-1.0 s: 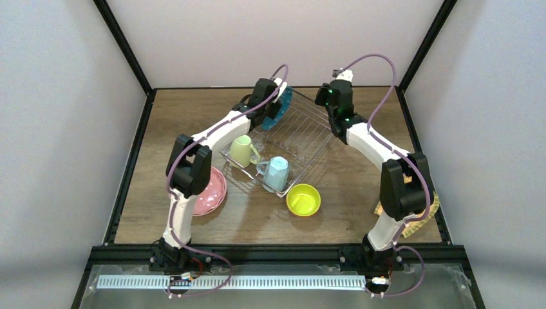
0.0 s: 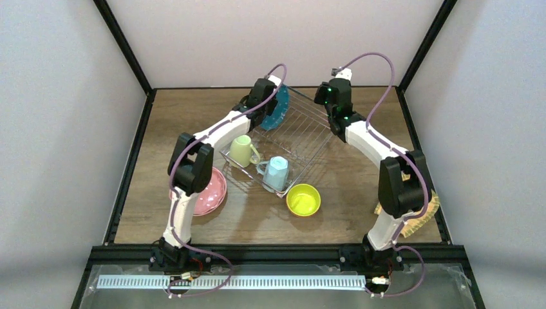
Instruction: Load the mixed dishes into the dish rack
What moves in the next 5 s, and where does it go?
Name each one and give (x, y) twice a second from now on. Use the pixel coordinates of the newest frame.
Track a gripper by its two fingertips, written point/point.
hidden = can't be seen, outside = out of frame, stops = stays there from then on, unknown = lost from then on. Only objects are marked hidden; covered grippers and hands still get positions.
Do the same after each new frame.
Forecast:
left gripper: (270, 112)/(276, 108) (259, 122)/(265, 117) (248, 133)/(254, 127) (237, 144)/(243, 136) (226, 154)/(232, 146) (215, 165)/(221, 155) (204, 175)/(210, 165) (193, 186)/(199, 174) (189, 190)/(195, 178) stops
right gripper: (317, 103)/(322, 96) (305, 112)/(309, 104) (293, 121)/(295, 113) (280, 130)/(282, 121) (268, 139)/(268, 130) (256, 148)/(254, 138) (243, 156)/(241, 147) (231, 165)/(227, 155) (227, 168)/(223, 158) stops

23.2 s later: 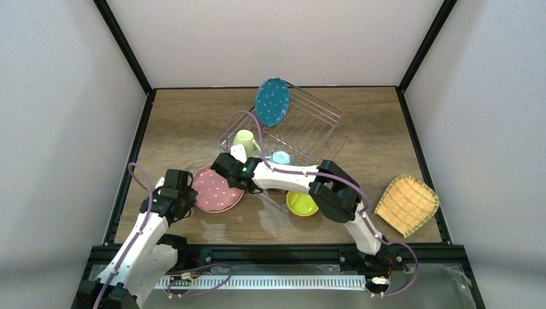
right gripper: (218, 177)/(214, 169) (218, 179)/(213, 172) (217, 182)/(212, 175) (216, 185)/(211, 177) (215, 188)/(211, 180) (214, 191)/(210, 183) (213, 193)/(209, 186) (213, 196)/(208, 189) (212, 199)/(207, 191) (211, 202)/(206, 194) (210, 205)/(205, 197)

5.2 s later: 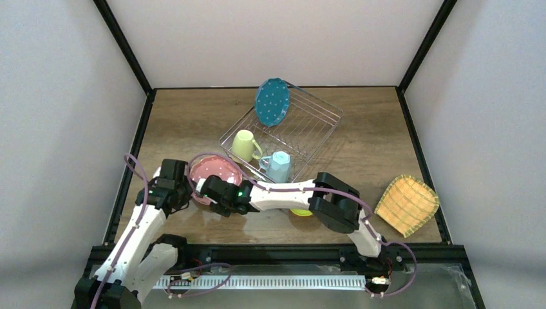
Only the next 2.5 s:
left gripper: (189, 192)/(192, 184) (187, 196)/(190, 186) (184, 202)/(188, 189) (180, 207)/(184, 192) stops

